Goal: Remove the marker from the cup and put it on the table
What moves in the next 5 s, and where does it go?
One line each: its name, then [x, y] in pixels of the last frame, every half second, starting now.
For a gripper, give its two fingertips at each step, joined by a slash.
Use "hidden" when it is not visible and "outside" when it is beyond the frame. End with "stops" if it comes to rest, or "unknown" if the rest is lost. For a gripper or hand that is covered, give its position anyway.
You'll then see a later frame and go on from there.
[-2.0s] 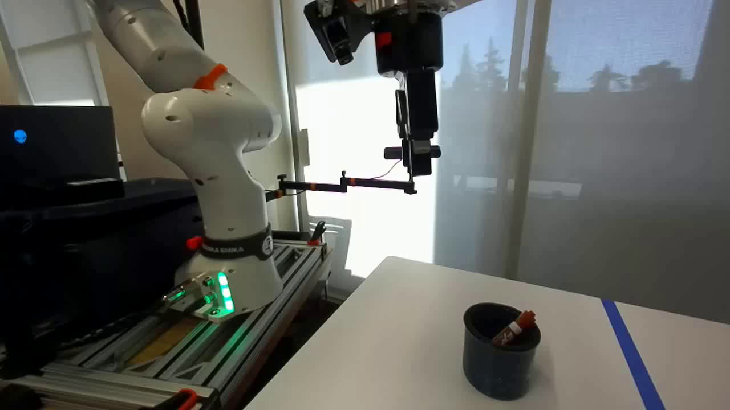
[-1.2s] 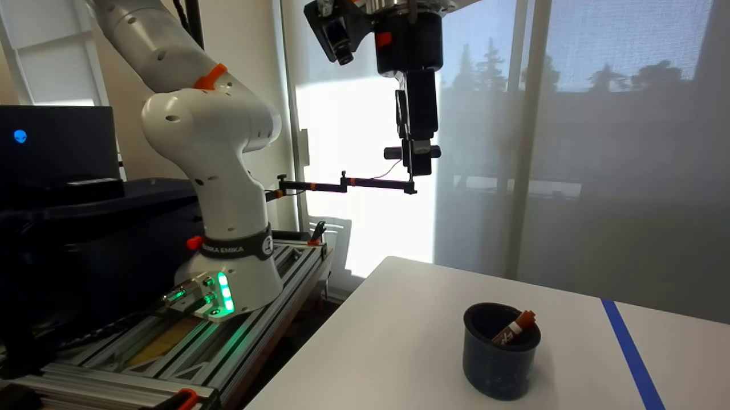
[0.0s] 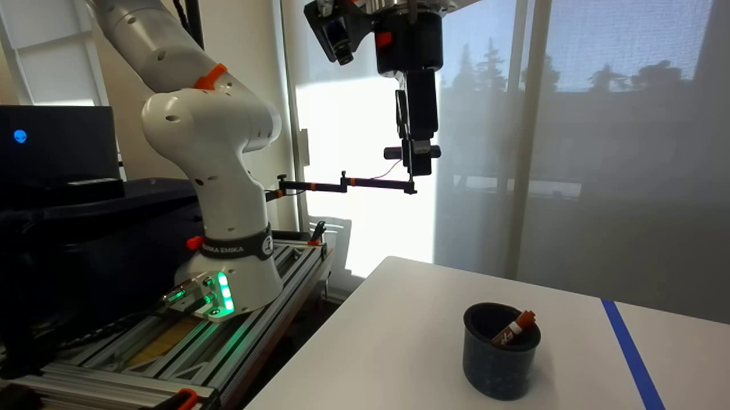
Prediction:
gripper: [421, 176]/[410, 168] [421, 176]/[410, 168] [421, 175]/[410, 168] [447, 196]/[430, 186] [486, 247]/[455, 226] [498, 276]/[463, 249] [507, 279]/[470, 253] [522, 297]/[485, 268] [538, 305]/[501, 273] [537, 328]/[511, 301] [539, 333]/[515, 309]

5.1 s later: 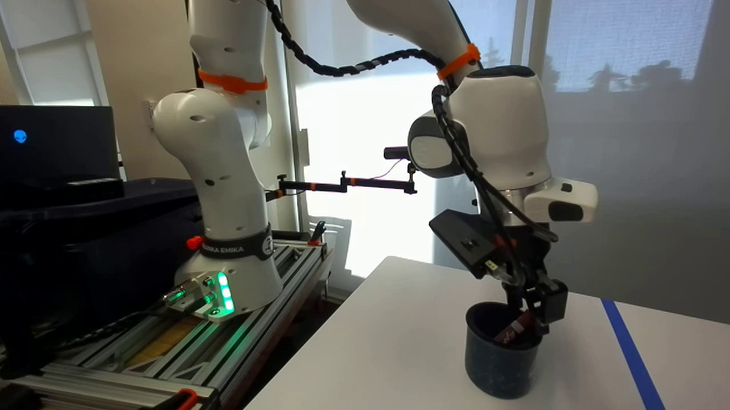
brown Expo marker: [505, 335] [506, 334] [505, 334] [506, 310] [502, 297] [480, 332] [459, 376] hidden hidden hidden hidden
gripper: [539, 333]/[516, 309] [539, 328]/[524, 314] [535, 322]/[527, 314] [538, 306]/[530, 300] [547, 264]/[538, 258] [514, 319]/[508, 309] [497, 397]/[493, 384] outside outside outside/[543, 376] [557, 348]/[534, 295]

